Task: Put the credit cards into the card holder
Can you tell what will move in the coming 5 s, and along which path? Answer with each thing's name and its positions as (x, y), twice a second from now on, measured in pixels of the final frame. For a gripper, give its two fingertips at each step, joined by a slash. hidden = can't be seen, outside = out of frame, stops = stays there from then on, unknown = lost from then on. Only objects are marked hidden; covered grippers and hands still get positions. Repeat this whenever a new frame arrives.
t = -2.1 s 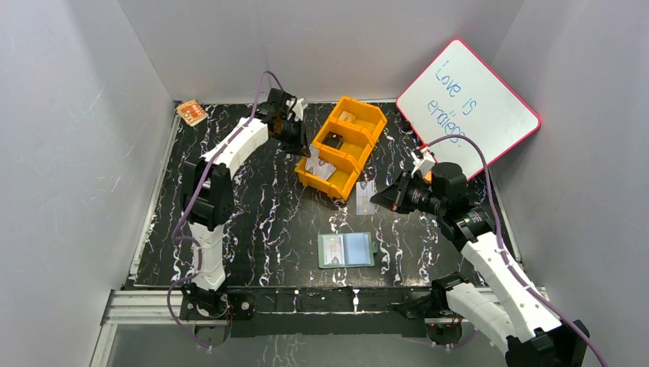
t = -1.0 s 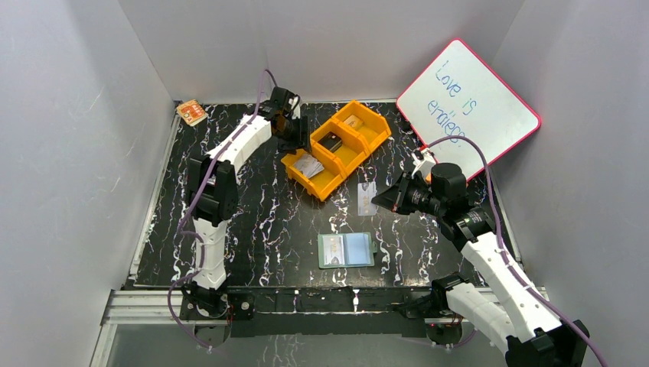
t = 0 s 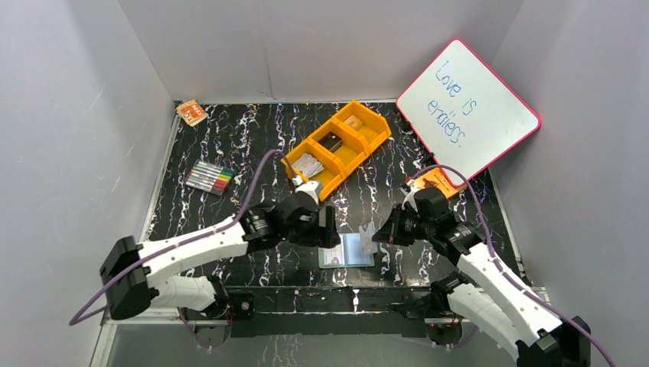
silver credit card: (368, 238) (373, 253) (374, 256) (373, 255) (370, 254) (369, 256) (368, 259) (365, 260) (362, 259) (360, 257) (354, 256)
robot's left gripper: (314, 237)/(340, 240) (334, 239)/(358, 243) (339, 239)/(362, 244) (343, 240)/(352, 242) (346, 240)/(348, 240) (345, 239)/(347, 240) (345, 239)/(347, 239) (345, 239)/(347, 239) (342, 239)/(346, 240) (338, 236)/(347, 238) (331, 230)/(350, 233)
robot's right gripper: (373, 238)/(373, 238) (379, 252)/(379, 252) (379, 257)/(379, 257) (380, 258)/(380, 258) (379, 252)/(379, 252) (373, 252)/(373, 252) (375, 255)/(375, 255) (373, 258)/(373, 258) (367, 257)/(367, 257) (363, 255)/(363, 255) (361, 254)/(361, 254)

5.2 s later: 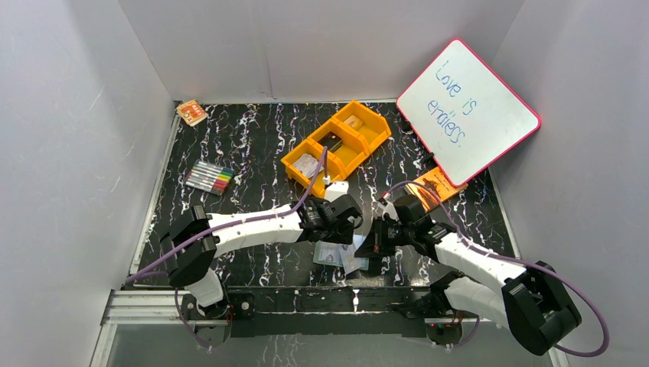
silver credit card: (352, 256) (352, 256) (352, 256) (348, 253) (345, 251) (342, 248) (340, 248) (336, 249) (332, 250) stops
robot's left gripper: (327, 233)/(347, 235) (321, 237)/(338, 239) (317, 242)/(323, 243) (314, 243)/(320, 244) (314, 244)/(320, 244) (310, 242)/(317, 243) (297, 248)/(303, 249) (306, 249)/(310, 250) stops
robot's right gripper: (355, 254)/(355, 254) (353, 253)/(353, 253) (356, 252)/(356, 252) (352, 249)/(352, 249) (349, 248)/(349, 248) (346, 247)/(346, 247) (346, 246)/(346, 246) (342, 248)/(342, 248) (338, 248)/(338, 248) (336, 249)/(336, 249) (330, 248)/(337, 252)

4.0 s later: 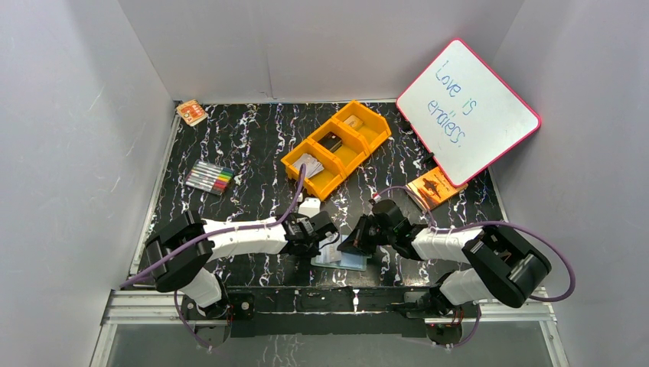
robot's left gripper: (308, 250)/(311, 251) (309, 251)/(312, 251) (310, 251)/(312, 251) (310, 251)/(312, 251) (301, 251)/(304, 251) (275, 233)/(292, 230) (250, 241)/(270, 236) stops
robot's right gripper: (339, 248)/(339, 248) (337, 249)/(337, 249) (331, 248)/(337, 251) (324, 249)/(332, 252) (329, 246)/(344, 250) (328, 199)/(345, 201) (318, 174)/(334, 182) (306, 162)/(320, 173) (307, 163)/(324, 176) (303, 163)/(319, 175) (298, 163)/(310, 173)

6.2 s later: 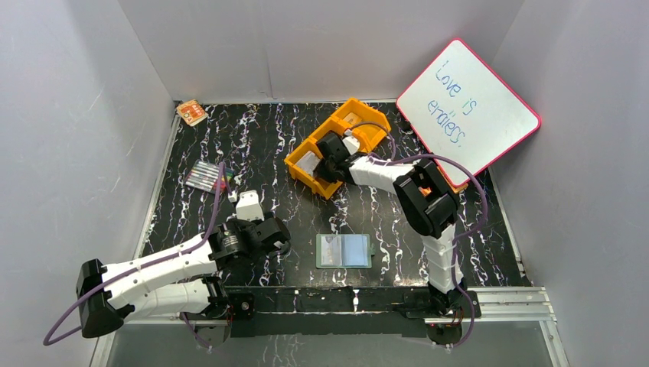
silver credit card: (310, 163) (310, 164) (310, 164) (315, 167) (322, 171) (326, 171) (328, 170) (328, 170) (327, 171) (325, 172) (317, 175)
robot's left gripper: (251, 241)/(272, 236) (253, 241)/(274, 236) (253, 241)/(275, 236) (254, 225)/(275, 219) (265, 208)/(286, 203) (266, 208)/(287, 203) (264, 210)/(285, 204) (263, 210)/(283, 205) (262, 208)/(283, 202) (280, 178)/(302, 172) (276, 187)/(298, 182)
robot's right gripper: (317, 171)/(321, 174) (321, 171)/(321, 171) (312, 168)/(318, 172) (311, 175)/(323, 177) (329, 178)/(343, 181) (320, 165)/(338, 170) (336, 175)/(347, 178) (344, 176)/(344, 176) (341, 168)/(341, 168) (335, 181)/(338, 181) (318, 195)/(320, 195)

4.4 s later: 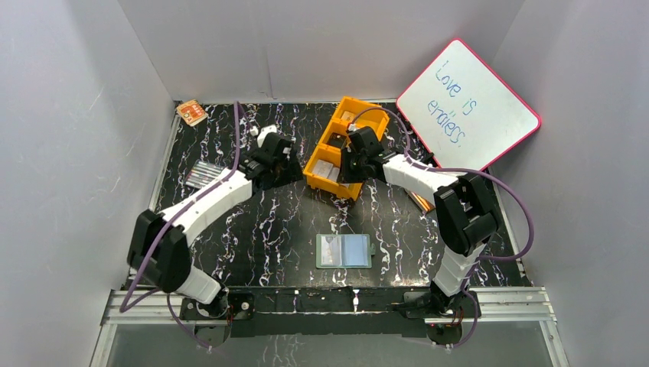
orange three-compartment bin: (346, 148) (344, 154) (341, 161) (338, 163) (336, 160) (337, 155) (337, 153) stops
silver credit card: (327, 171) (319, 174) (309, 180) (307, 183) (306, 178) (307, 173) (308, 171) (310, 170) (312, 168) stops
robot's left gripper: (276, 181)/(298, 175) (279, 182)/(301, 176) (270, 188)/(292, 182) (256, 192)/(278, 184) (249, 199)/(272, 190) (248, 205)/(271, 196) stops
robot's right gripper: (338, 181)/(340, 181) (326, 185)/(328, 185) (310, 196)/(317, 197) (310, 174)/(323, 181) (303, 176)/(315, 187) (305, 171)/(317, 182) (308, 167)/(319, 178) (311, 163)/(323, 174) (305, 164)/(316, 174) (311, 168)/(315, 173) (320, 172)/(321, 173)

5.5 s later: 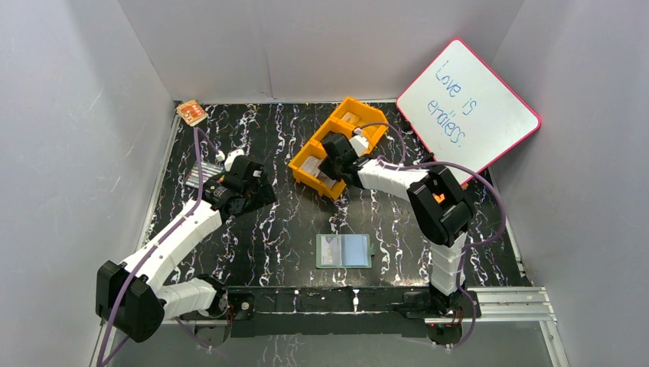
silver credit card: (316, 168) (317, 168) (320, 168) (340, 154) (355, 165) (376, 211) (383, 236) (381, 243) (380, 247) (378, 251) (375, 256)
robot's left gripper: (249, 206)/(271, 197) (249, 206)/(271, 197) (250, 206)/(271, 197) (250, 204)/(271, 195) (272, 214)/(294, 207) (307, 234)/(334, 235) (331, 238)/(356, 241) (334, 240)/(352, 243) (338, 241)/(345, 242) stops
robot's right gripper: (324, 167)/(324, 167) (327, 169)/(327, 169) (328, 164)/(328, 164) (345, 148)/(345, 148) (363, 171)/(363, 171) (388, 212)/(388, 212) (388, 237)/(388, 237) (387, 241)/(387, 241) (385, 241)/(385, 241) (382, 246)/(382, 246) (379, 251)/(379, 251)

